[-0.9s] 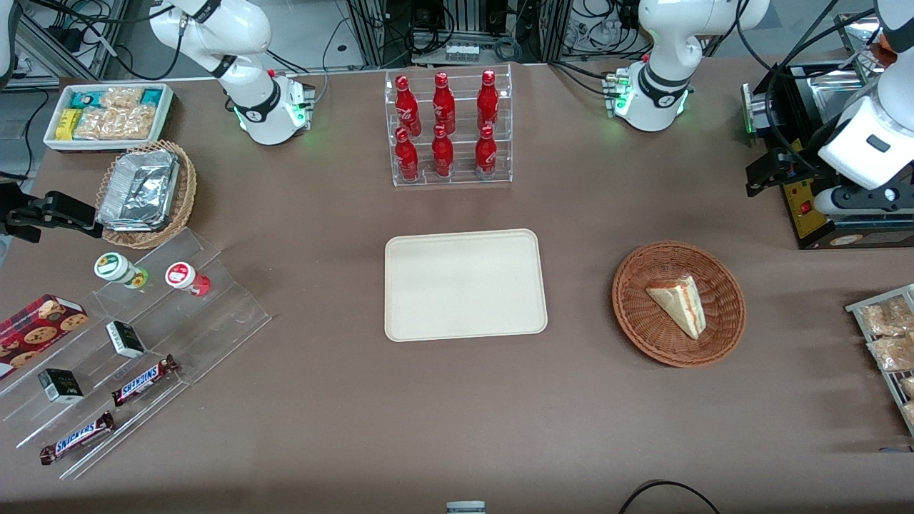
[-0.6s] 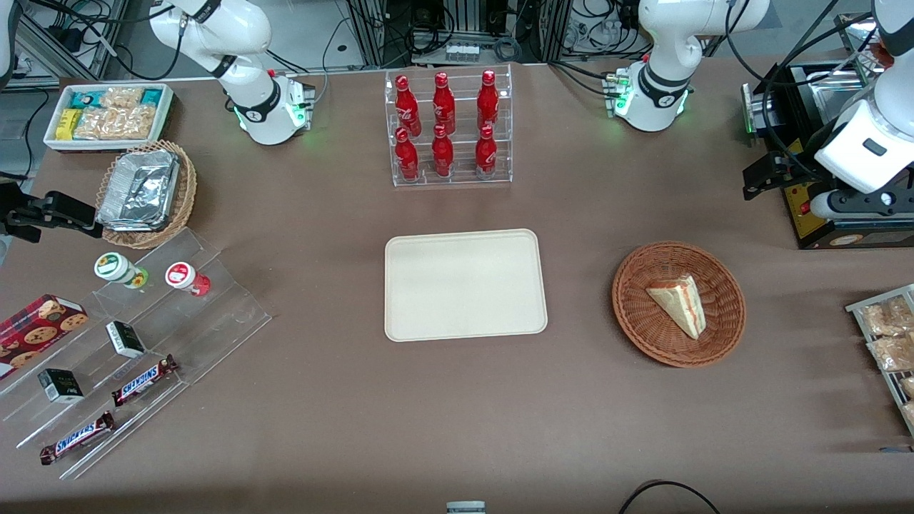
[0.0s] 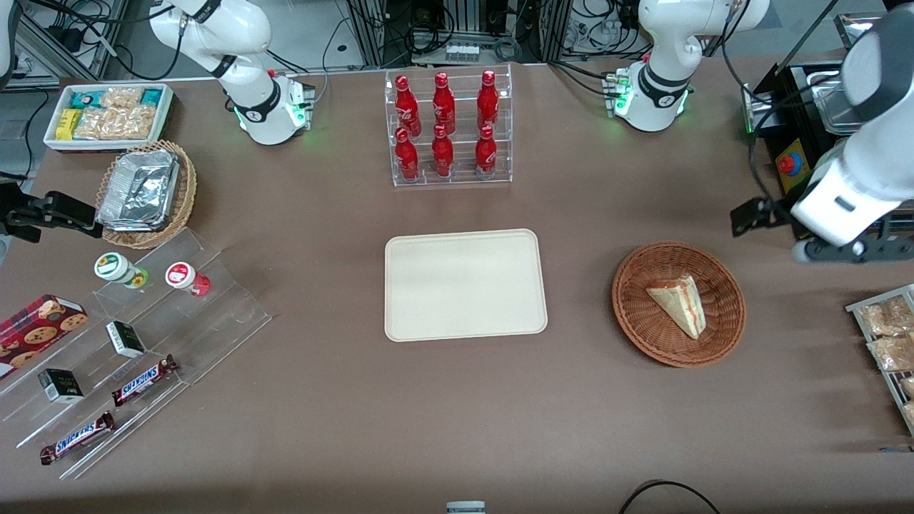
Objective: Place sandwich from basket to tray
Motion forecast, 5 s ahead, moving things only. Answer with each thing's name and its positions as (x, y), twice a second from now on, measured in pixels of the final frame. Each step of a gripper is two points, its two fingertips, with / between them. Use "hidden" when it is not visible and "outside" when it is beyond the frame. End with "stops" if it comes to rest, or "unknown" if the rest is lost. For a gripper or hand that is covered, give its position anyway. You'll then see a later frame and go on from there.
triangular sandwich: (680, 304) (680, 304) (680, 304) (680, 304) (680, 304) (677, 305) (639, 303) (555, 297) (487, 292) (463, 289) (456, 288)
gripper: (737, 232)/(793, 230) (703, 277)/(748, 265) (682, 288)/(717, 270) (673, 296)/(705, 276) (667, 299)/(691, 283) (674, 297)/(682, 291) (658, 287)/(664, 284) (550, 265)/(557, 264) (472, 264)/(478, 264) (455, 269)/(461, 269) (451, 268)/(463, 268)

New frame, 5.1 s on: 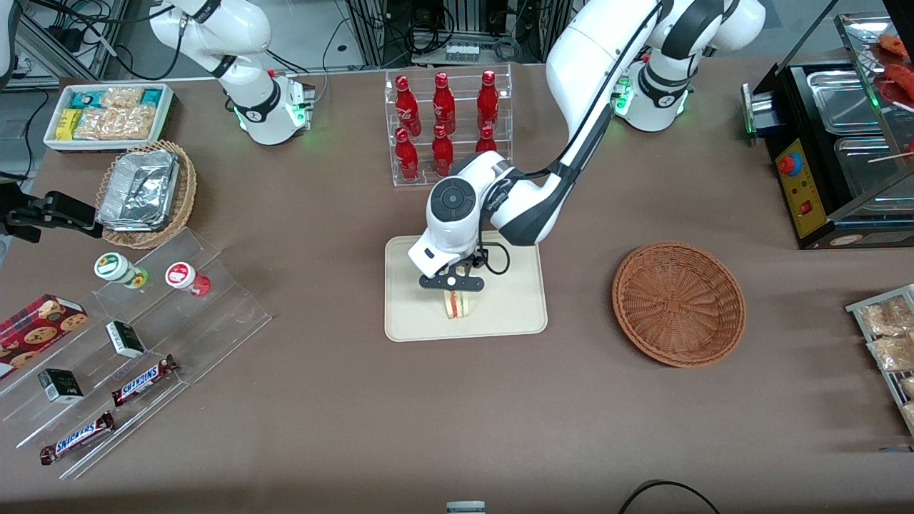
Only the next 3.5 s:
gripper: (445, 267)/(465, 268) (447, 271)/(489, 271) (509, 253)/(557, 246) (598, 233)/(650, 220) (693, 219)/(749, 210) (756, 206)/(815, 201) (766, 204)/(824, 202) (767, 204)/(826, 202)

